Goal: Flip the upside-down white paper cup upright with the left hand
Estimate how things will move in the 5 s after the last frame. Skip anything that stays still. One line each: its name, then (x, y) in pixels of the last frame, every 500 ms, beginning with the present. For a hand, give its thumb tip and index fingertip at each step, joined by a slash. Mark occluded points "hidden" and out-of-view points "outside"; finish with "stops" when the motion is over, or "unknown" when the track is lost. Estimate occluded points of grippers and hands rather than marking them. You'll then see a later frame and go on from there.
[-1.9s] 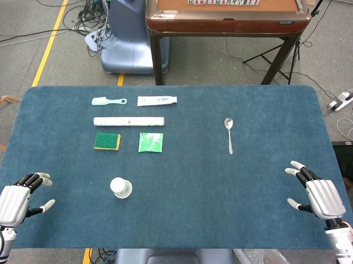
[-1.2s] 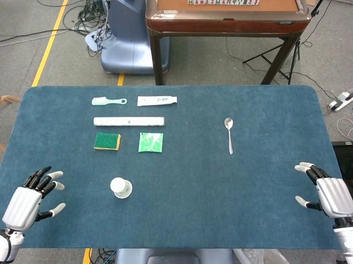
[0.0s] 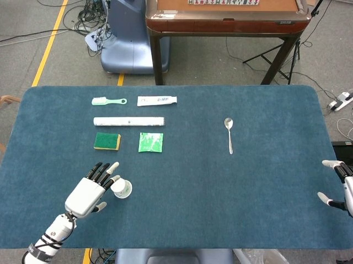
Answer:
white paper cup: (121, 188) (121, 188) (121, 188) (121, 188) (120, 188) (119, 185) (124, 182) (123, 179) (121, 182) (118, 181) (117, 180)
left robot hand: (105, 203)/(119, 177) (111, 199)/(126, 175) (113, 196)/(125, 175) (114, 194)/(123, 175) (113, 194)/(121, 175) (112, 190)/(117, 173) (115, 188)/(117, 170) (115, 185)/(115, 167) (113, 188)/(113, 172) (107, 190)/(107, 163) (102, 192)/(106, 162)

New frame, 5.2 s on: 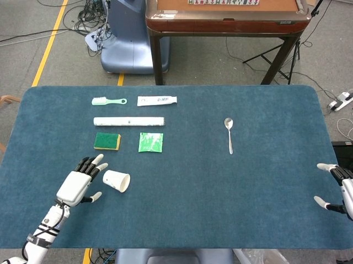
left robot hand: (101, 193)/(107, 164) (104, 193)/(116, 168) (112, 193)/(125, 171) (116, 192)/(129, 170) (116, 191)/(127, 171) (115, 190)/(125, 171) (116, 190)/(123, 175) (117, 187)/(121, 174) (117, 184)/(118, 169) (115, 182)/(115, 167) (112, 184)/(112, 167)

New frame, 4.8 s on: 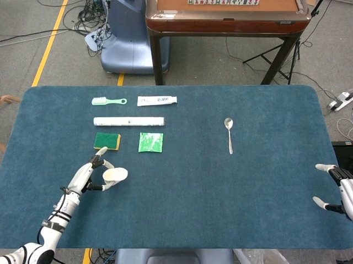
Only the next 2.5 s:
white paper cup: (115, 176) (113, 176) (108, 176) (104, 176) stops
left robot hand: (113, 183)/(113, 168) (110, 185)/(112, 167) (104, 186)/(103, 158) (91, 189)/(89, 155) (61, 201)/(59, 166) (55, 203)/(50, 169)

